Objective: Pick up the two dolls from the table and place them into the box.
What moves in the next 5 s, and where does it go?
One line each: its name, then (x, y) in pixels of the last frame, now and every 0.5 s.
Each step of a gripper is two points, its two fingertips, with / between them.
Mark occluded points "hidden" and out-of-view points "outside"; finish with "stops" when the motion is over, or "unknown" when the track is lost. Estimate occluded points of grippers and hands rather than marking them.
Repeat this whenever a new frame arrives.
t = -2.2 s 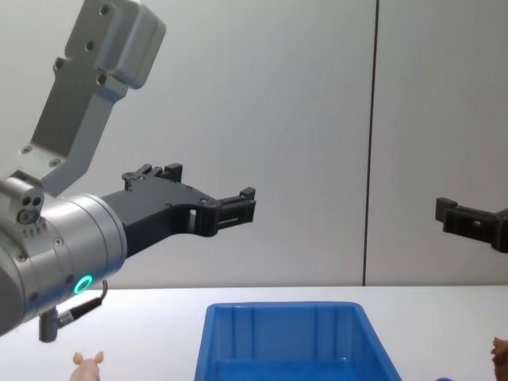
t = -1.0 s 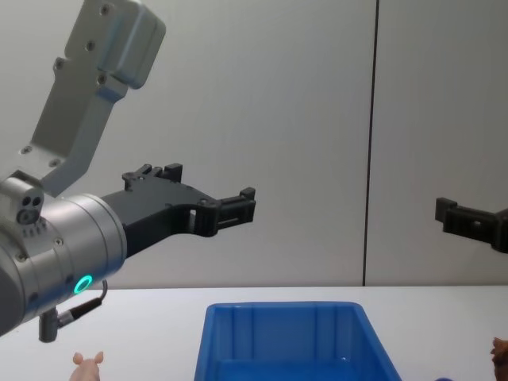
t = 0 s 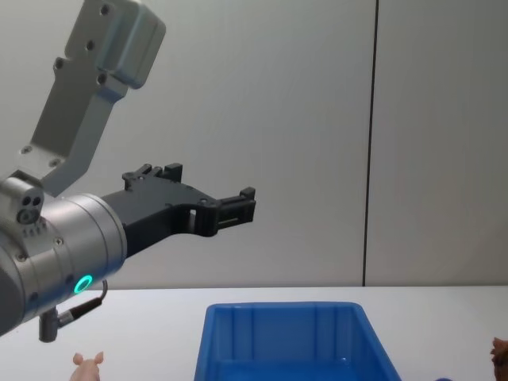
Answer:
brown toy lion: (503, 363) (503, 363) (503, 363) (503, 363) (504, 362) (505, 357) (504, 314) (478, 234) (414, 175) (345, 194) (320, 257)
robot's right gripper: outside outside outside outside outside outside outside (481, 256)/(503, 250) (414, 199)/(435, 192) (344, 214)/(364, 207) (316, 276)/(336, 270)

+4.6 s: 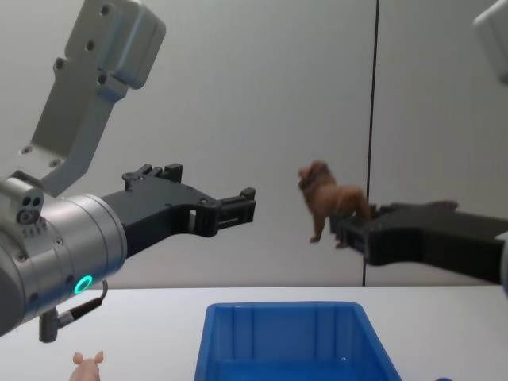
brown toy lion: (332, 200) (317, 271) (316, 324) (316, 378) stops
robot's right gripper: (334, 224)/(354, 218) (318, 290)/(337, 283) (312, 331)/(351, 315) (319, 312)/(384, 290) (418, 261)/(486, 250) (484, 308)/outside outside outside outside outside outside

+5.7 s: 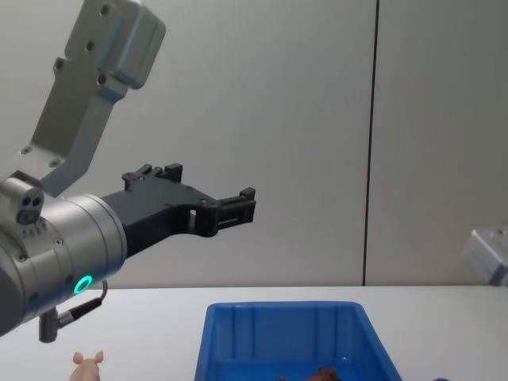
blue toy figure: (441, 379) hidden (435, 376) (453, 339) (438, 261) (392, 231) (357, 290) (348, 357) (360, 375) stops
robot's right gripper: outside outside outside (439, 360)/(468, 351) (419, 270)/(442, 264) (373, 256)/(390, 251) (342, 312)/(363, 307) (312, 362)/(361, 347) (309, 327)/(368, 311) (362, 226)/(421, 224) (448, 199)/outside

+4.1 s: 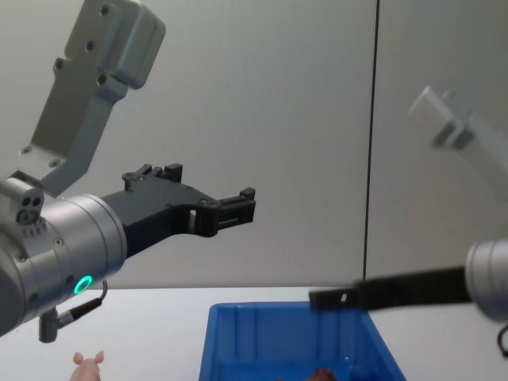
pink toy pig: (86, 373) (86, 373) (86, 373) (86, 373) (86, 373) (86, 373) (86, 373) (85, 374) (85, 369) (92, 335) (99, 301)
robot's left gripper: (176, 169)/(244, 193) (176, 169)/(244, 193) (175, 171)/(242, 195) (128, 198)/(195, 222) (72, 264)/(139, 286) (45, 336)/(112, 354) (40, 371)/outside outside outside outside (83, 318)/(109, 322)
robot's right gripper: (313, 304)/(373, 291) (379, 214)/(439, 215) (462, 198)/outside (498, 197)/outside outside outside stops

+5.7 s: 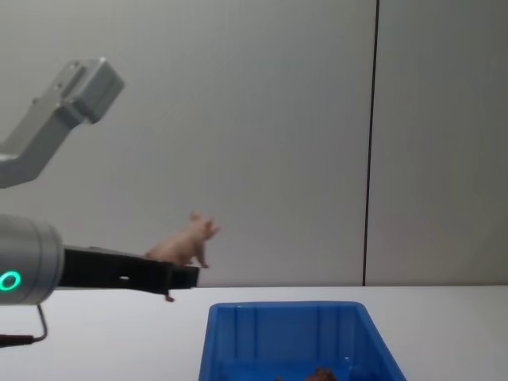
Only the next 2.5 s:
pink toy pig: (181, 250) (229, 316) (261, 369) (240, 368) stops
robot's left gripper: (167, 267)/(190, 273) (229, 305)/(251, 313) (251, 321)/(283, 333) (242, 313)/(297, 334) (215, 265)/(272, 285) (154, 206)/(216, 223)

